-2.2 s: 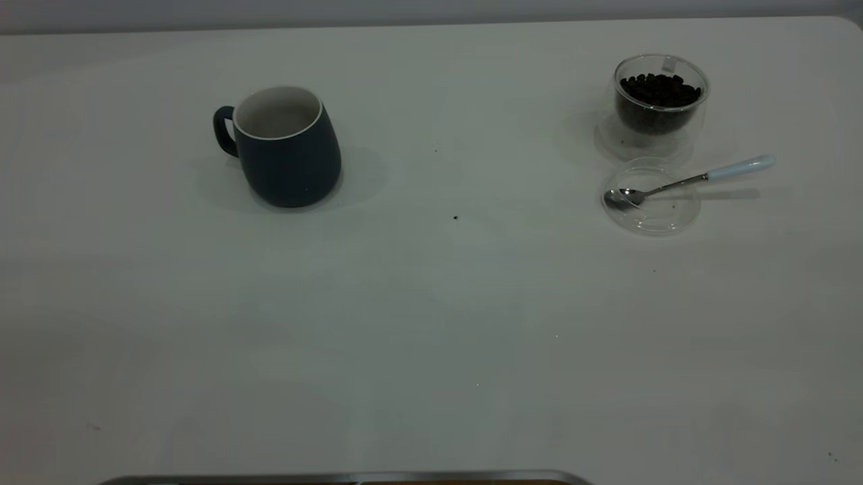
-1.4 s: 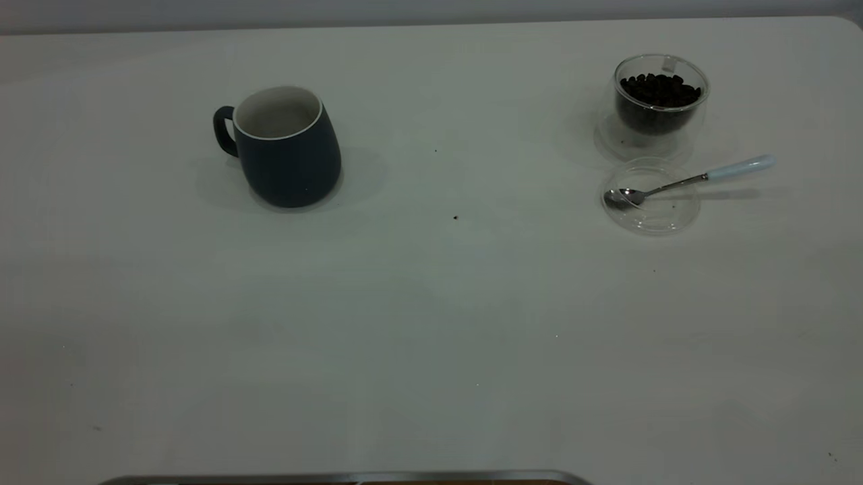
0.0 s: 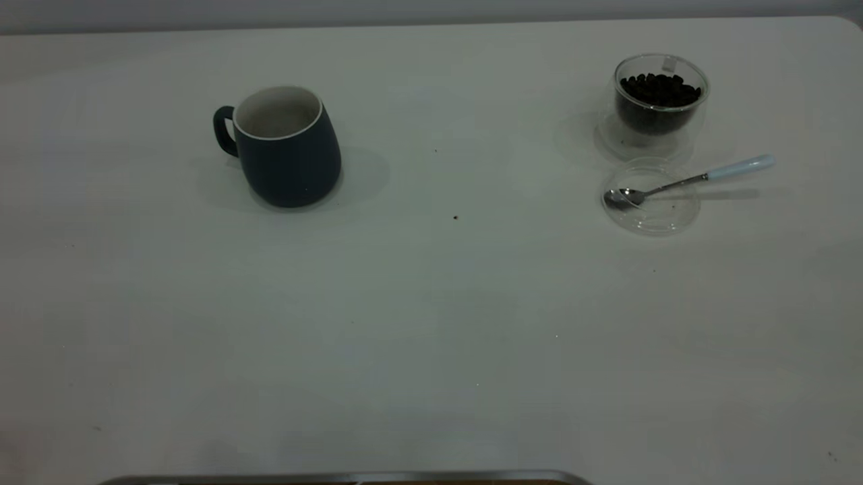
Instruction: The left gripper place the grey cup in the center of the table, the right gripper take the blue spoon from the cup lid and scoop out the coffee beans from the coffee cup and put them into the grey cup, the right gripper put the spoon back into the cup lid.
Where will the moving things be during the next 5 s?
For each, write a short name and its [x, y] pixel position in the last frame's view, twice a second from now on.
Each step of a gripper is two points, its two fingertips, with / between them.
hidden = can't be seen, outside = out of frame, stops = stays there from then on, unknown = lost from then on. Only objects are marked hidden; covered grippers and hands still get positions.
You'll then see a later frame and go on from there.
dark grey mug: [285, 147] [285, 147] [285, 147] [285, 147] [293, 146] [328, 147] [404, 154] [414, 155] stops
robot's left gripper: outside outside outside/[57, 32] [118, 61]/[116, 103] [219, 95]/[209, 133] [286, 124]/[270, 162] [370, 120]/[358, 161] [306, 36]/[300, 78] outside outside outside

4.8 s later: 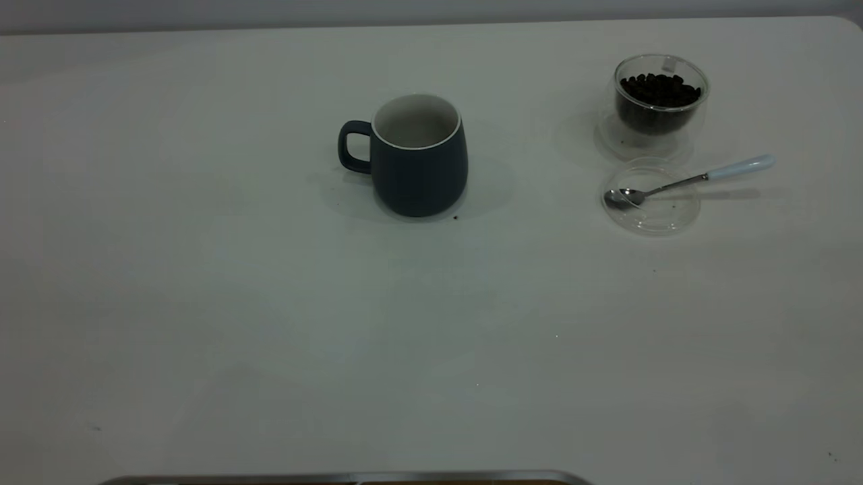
robot's right gripper: outside outside outside outside outside outside outside outside [846, 77]/outside [779, 93]/[797, 124] [761, 127]/[776, 161]

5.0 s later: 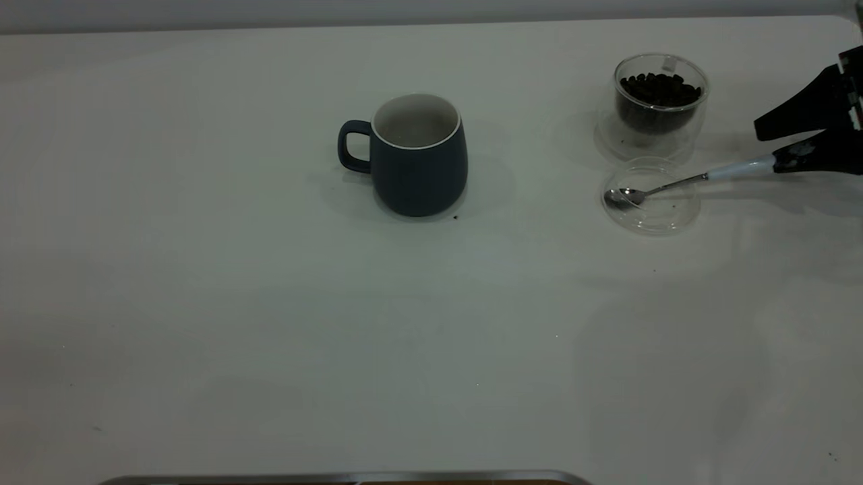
blue-handled spoon: [686, 182] [686, 182] [683, 180] [692, 169] [719, 76] [724, 42] [718, 60] [709, 76] [701, 78] [706, 72] [720, 63]
robot's right gripper: [760, 128]/[774, 162] [723, 148]/[737, 182] [714, 157]/[725, 182] [720, 159]/[722, 165] [766, 50]/[769, 55] outside [753, 51]/[755, 57] [746, 64]/[749, 70] [727, 66]/[730, 72] [741, 62]/[743, 68] [760, 47]/[761, 54]

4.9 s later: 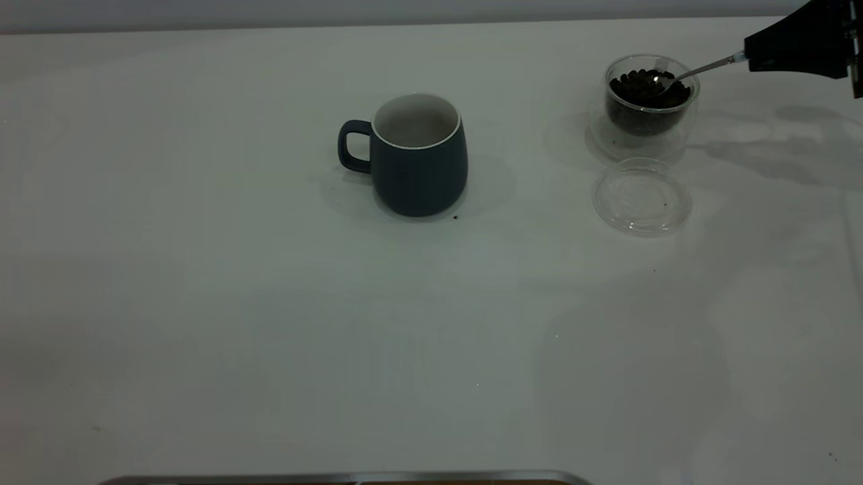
blue-handled spoon: [717, 63] [735, 61] [729, 47] [667, 41] [576, 45] [494, 65] [490, 42] [514, 23] [638, 52] [698, 109] [670, 162]
robot's right gripper: [753, 50]/[755, 58] [784, 46]/[785, 54] [776, 31]/[777, 39] [711, 25]/[712, 33] [618, 27]/[621, 35] [541, 43]/[544, 51] [530, 45]/[533, 49] outside [731, 2]/[733, 4] [739, 131]/[742, 134] [707, 149]/[711, 153]

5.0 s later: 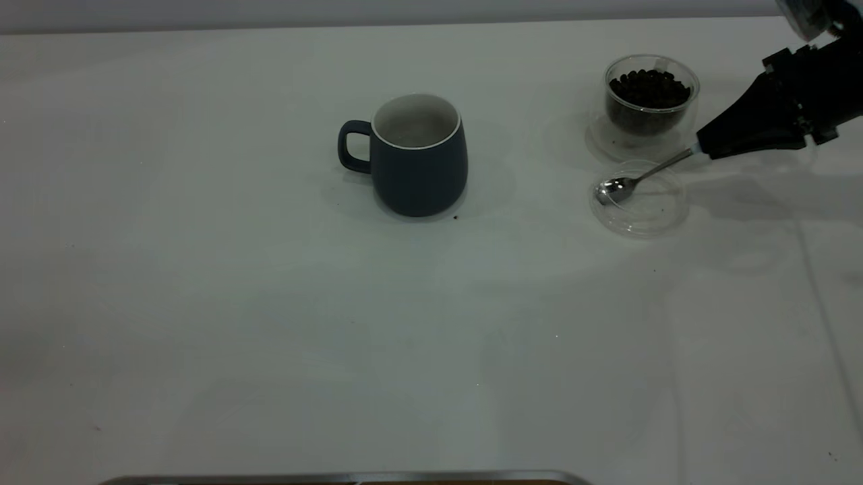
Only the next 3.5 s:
blue-handled spoon: [670, 162] [665, 173] [678, 180] stops
robot's right gripper: [707, 149]/[711, 153] [699, 168]/[710, 178] [721, 145]/[749, 156] outside outside outside outside outside

